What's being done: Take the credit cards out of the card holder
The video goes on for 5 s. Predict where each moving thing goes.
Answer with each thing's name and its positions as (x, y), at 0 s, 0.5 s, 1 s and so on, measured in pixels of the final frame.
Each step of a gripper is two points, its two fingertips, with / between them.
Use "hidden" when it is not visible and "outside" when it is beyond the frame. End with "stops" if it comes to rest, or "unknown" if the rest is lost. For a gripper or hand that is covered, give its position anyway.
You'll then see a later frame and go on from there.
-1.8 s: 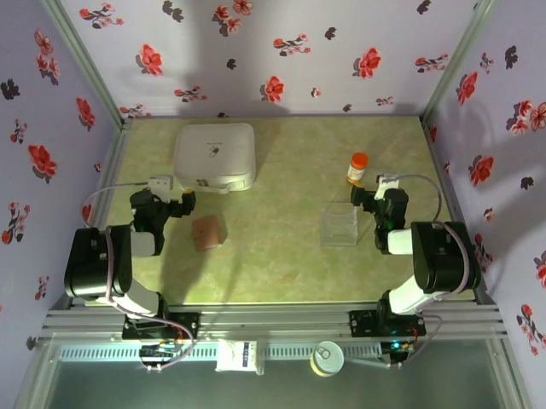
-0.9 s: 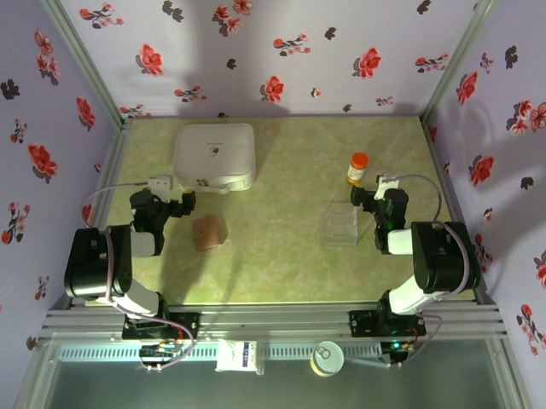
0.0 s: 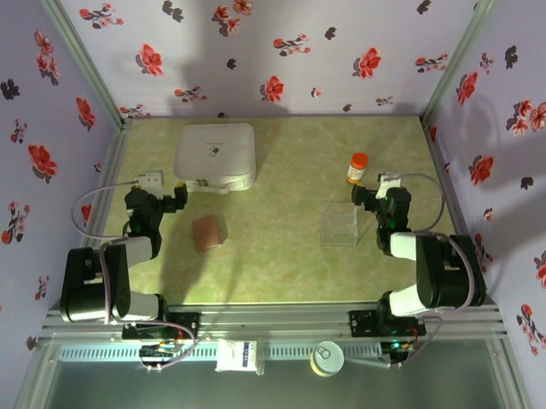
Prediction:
clear plastic card stand: (340, 225) (340, 225) (340, 225) (340, 225) (340, 225) (340, 225) (339, 224) (337, 219) (330, 206) (307, 183) (303, 181)
robot's left gripper: (149, 184)/(179, 184) (133, 180)/(162, 169) (146, 193)/(173, 179) (154, 206)/(181, 193) (155, 211)/(182, 198) (155, 213)/(183, 200) stops
robot's right gripper: (361, 184)/(389, 186) (358, 184)/(386, 186) (361, 199)/(384, 206) (361, 220)/(371, 223) (356, 219)/(362, 220) (355, 220)/(359, 221) (354, 221)/(356, 222) (353, 221)/(355, 221) (344, 209)/(346, 209) (317, 178)/(318, 178) (311, 178)/(313, 178)

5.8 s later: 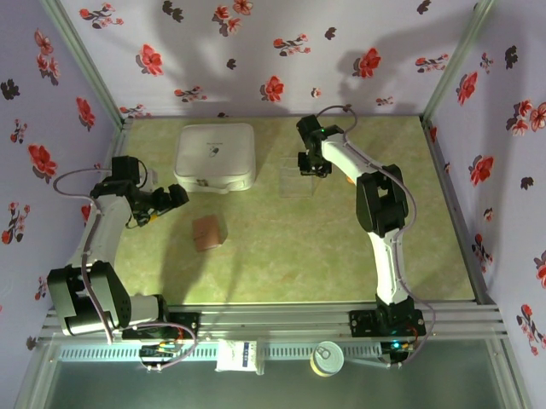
pinkish-brown card holder: (206, 233) (206, 233) (206, 233) (209, 232) (217, 235) (220, 242) (218, 246) (216, 248) (216, 248) (219, 245) (240, 233)
robot's left gripper: (158, 215)/(184, 201) (159, 217)/(185, 203) (177, 224)/(205, 214) (190, 231)/(217, 222) (217, 219)/(244, 215) (243, 233)/(271, 235) (224, 249)/(254, 251) (197, 244)/(227, 238) (201, 251)/(230, 244) (203, 251)/(229, 245) (229, 231)/(252, 228)
robot's right gripper: (307, 174)/(313, 175) (305, 167)/(313, 168) (311, 171)/(321, 171) (314, 179)/(326, 179) (319, 180)/(332, 180) (326, 184)/(340, 184) (327, 185)/(342, 186) (324, 185)/(340, 186) (321, 185)/(337, 185) (322, 185)/(337, 184) (326, 187)/(342, 186)

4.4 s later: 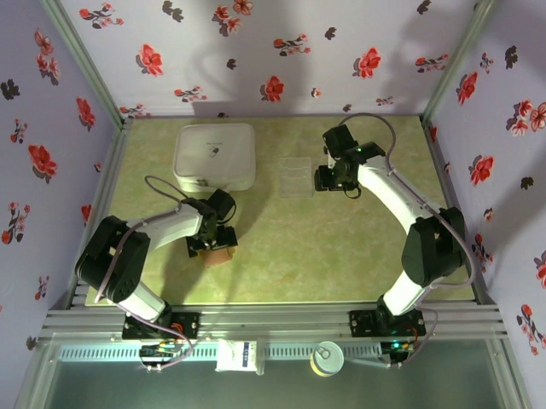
pinkish-brown card holder: (216, 248) (232, 233) (271, 231) (274, 236) (277, 236) stops
robot's left gripper: (202, 252)/(229, 245) (221, 235)/(245, 231) (260, 230)/(284, 230) (262, 236)/(288, 237) (266, 236)/(293, 235) (267, 242)/(294, 239) (257, 234)/(282, 229) (231, 232)/(250, 224) (232, 231)/(238, 228) (237, 227)/(238, 227) (239, 227)/(240, 227)
robot's right gripper: (322, 185)/(337, 185) (324, 185)/(340, 184) (335, 198)/(352, 197) (337, 202)/(353, 202) (333, 203)/(350, 203) (325, 205)/(341, 205) (303, 215)/(317, 215) (286, 235)/(297, 235) (276, 233)/(286, 233) (276, 236)/(286, 235) (278, 238)/(287, 237)

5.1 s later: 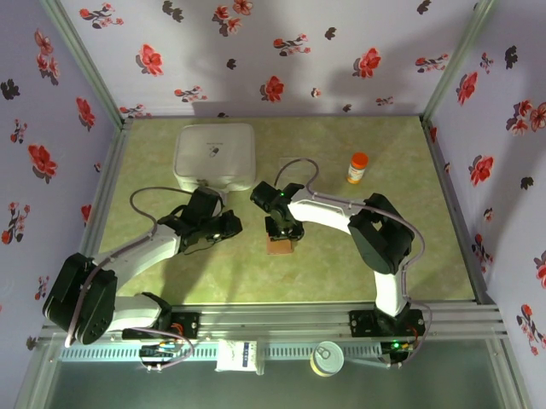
robot's left gripper: (240, 227)/(241, 227) (243, 231)/(243, 230) (254, 228)/(255, 228) (260, 223)/(261, 222) (263, 224)/(264, 224) (262, 223)/(263, 223) (261, 225)/(262, 225) (259, 224)/(260, 224) (257, 225)/(258, 224) (254, 226)/(255, 225) (256, 232)/(256, 232)
robot's right gripper: (278, 238)/(287, 237) (280, 238)/(285, 238) (283, 237)/(285, 237) (293, 234)/(300, 234) (294, 236)/(300, 237) (293, 236)/(298, 236) (293, 236)/(296, 236) (295, 231)/(297, 231) (294, 220)/(297, 221) (277, 218)/(279, 217) (303, 225)/(306, 225)

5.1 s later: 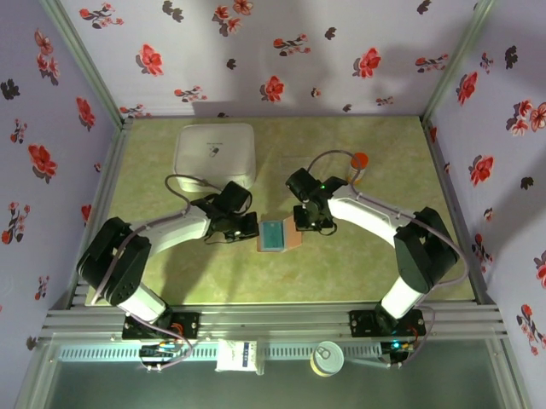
robot's right gripper: (306, 227)/(309, 227) (307, 232)/(310, 232) (307, 235)/(310, 235) (312, 234)/(317, 233) (316, 233)/(324, 233) (318, 233)/(327, 233) (318, 224)/(328, 225) (292, 223)/(308, 222) (290, 229)/(313, 227) (292, 235)/(317, 234) (292, 236)/(316, 235)

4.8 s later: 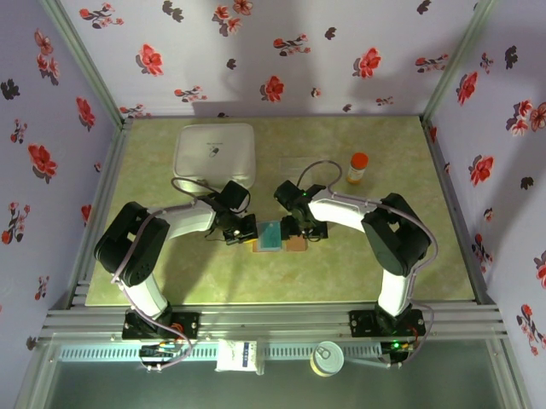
robot's right gripper: (292, 236)/(317, 235) (292, 236)/(315, 236) (295, 236)/(315, 237) (296, 235)/(315, 235) (294, 229)/(312, 230) (282, 223)/(297, 225) (273, 230)/(280, 231) stops

